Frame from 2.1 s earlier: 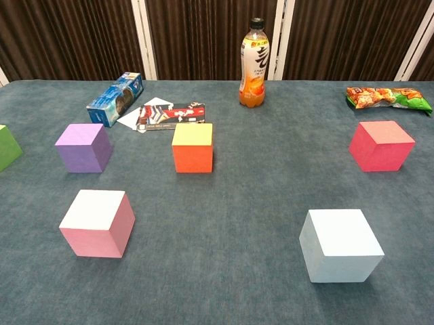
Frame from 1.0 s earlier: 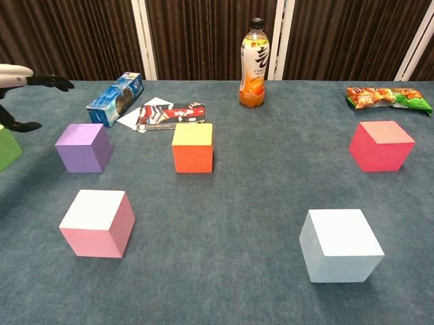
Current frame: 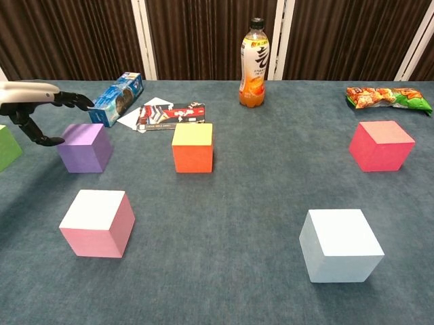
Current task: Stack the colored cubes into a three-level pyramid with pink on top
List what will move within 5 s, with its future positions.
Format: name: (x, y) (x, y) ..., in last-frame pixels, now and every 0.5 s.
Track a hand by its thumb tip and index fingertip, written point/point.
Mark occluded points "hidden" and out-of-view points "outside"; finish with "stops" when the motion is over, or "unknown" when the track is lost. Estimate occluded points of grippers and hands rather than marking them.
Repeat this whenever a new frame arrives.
purple cube: (84, 148) (84, 148) (115, 135) (144, 137) (153, 145) (160, 147) stops
left robot hand: (64, 140)/(94, 106) (73, 156)/(101, 124) (108, 141)/(128, 111) (137, 143)/(157, 114) (148, 150)/(166, 121) (157, 152)/(175, 123) (159, 153)/(178, 123) (157, 154)/(181, 117) (123, 129)/(147, 84) (78, 108)/(100, 55) (69, 114)/(92, 60)
right robot hand: outside outside outside outside outside outside outside outside outside (406, 230)/(359, 157) (353, 274)/(318, 209)

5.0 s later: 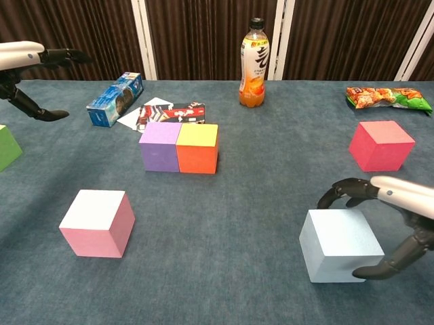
purple cube: (161, 147) (161, 147) (161, 147) (160, 147) (159, 146) (158, 146) (157, 146) (157, 146) (155, 146) (149, 145) (149, 145)
orange cube: (197, 148) (197, 148) (197, 148) (196, 148) (194, 147) (194, 148) (193, 148) (193, 148) (191, 147) (184, 146) (184, 146)
light blue cube: (340, 246) (317, 176) (273, 147) (245, 146) (232, 149) (232, 149) (231, 150) (233, 150) (230, 150) (221, 149) (221, 149)
left robot hand: (69, 114)/(92, 60) (58, 108)/(81, 49) (50, 109)/(73, 52) (48, 113)/(70, 58) (49, 117)/(70, 62) (50, 118)/(71, 63) (51, 119)/(72, 64) (50, 118)/(71, 62) (50, 119)/(72, 64) (34, 124)/(54, 67) (0, 133)/(14, 73)
right robot hand: (353, 274)/(318, 209) (319, 193)/(306, 141) (271, 157)/(268, 119) (241, 154)/(241, 120) (228, 157)/(231, 124) (228, 157)/(228, 124) (230, 155)/(229, 120) (247, 146)/(238, 97) (258, 141)/(249, 95) (247, 139)/(237, 92) (309, 99)/(290, 46)

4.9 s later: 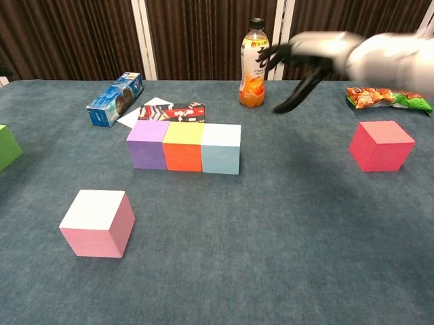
green cube: (1, 148) (1, 148) (4, 145) (20, 130) (102, 73) (158, 87) (165, 110) (162, 112) stops
left robot hand: (0, 133)/(14, 73) outside outside (2, 136)/(17, 106) (85, 81)/(95, 47) (145, 91)/(157, 58) (155, 113)/(169, 81) (153, 115)/(167, 83) (154, 122)/(170, 85) (148, 118)/(177, 82) (152, 121)/(174, 90)
right robot hand: (273, 111)/(257, 60) (415, 52)/(393, 1) (417, 17)/(407, 0) outside outside outside outside outside outside outside outside

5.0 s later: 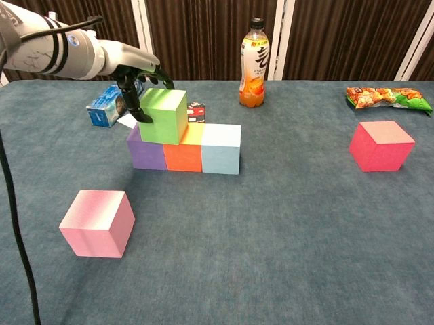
left robot hand: (152, 121)/(174, 90) (158, 116)/(176, 85) (159, 119)/(177, 87) (158, 119)/(175, 88) (158, 120)/(179, 88) (159, 120)/(177, 89) (158, 118)/(176, 87) (157, 122)/(179, 89) (157, 116)/(180, 77) (111, 97)/(132, 48) (63, 107)/(82, 51)

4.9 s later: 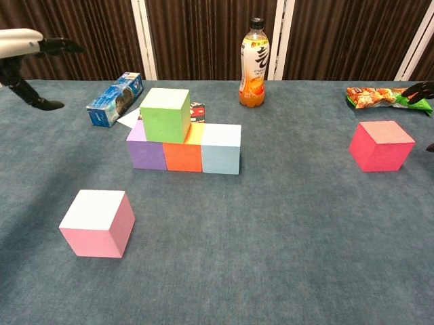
red cube: (381, 146) (381, 146) (366, 130) (298, 102) (242, 102) (216, 109) (211, 112) (211, 115) (211, 115) (210, 114) (205, 113)
left robot hand: (64, 105)/(83, 50) (56, 113)/(75, 56) (37, 116)/(57, 56) (31, 126)/(55, 62) (30, 132)/(54, 67) (28, 137)/(54, 73) (28, 137)/(53, 73) (28, 139)/(53, 74) (25, 139)/(50, 75) stops
right robot hand: (427, 149)/(401, 95) (392, 159)/(372, 121) (374, 144)/(364, 102) (307, 117)/(302, 74) (248, 116)/(248, 75) (220, 123)/(223, 83) (215, 126)/(220, 86) (216, 129)/(220, 89) (224, 121)/(224, 88) (221, 123)/(222, 88) (216, 122)/(219, 86)

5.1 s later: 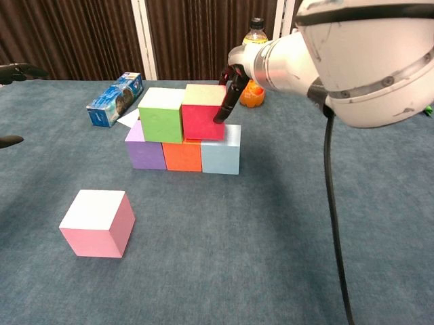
left robot hand: (23, 139)/(49, 74) (24, 141)/(49, 77) (24, 143)/(50, 79) (25, 144)/(51, 80) (24, 145)/(50, 81) (24, 146)/(50, 82) (25, 146)/(51, 82) (26, 146)/(51, 82) (25, 148)/(51, 84) (28, 146)/(56, 83) (31, 180)/(76, 123)
right robot hand: (215, 121)/(219, 86) (215, 125)/(219, 89) (214, 127)/(219, 91) (215, 125)/(220, 89) (213, 126)/(219, 90) (212, 127)/(219, 91) (213, 126)/(219, 91) (212, 126)/(219, 90) (211, 128)/(218, 90) (214, 121)/(220, 84) (307, 76)/(306, 30)

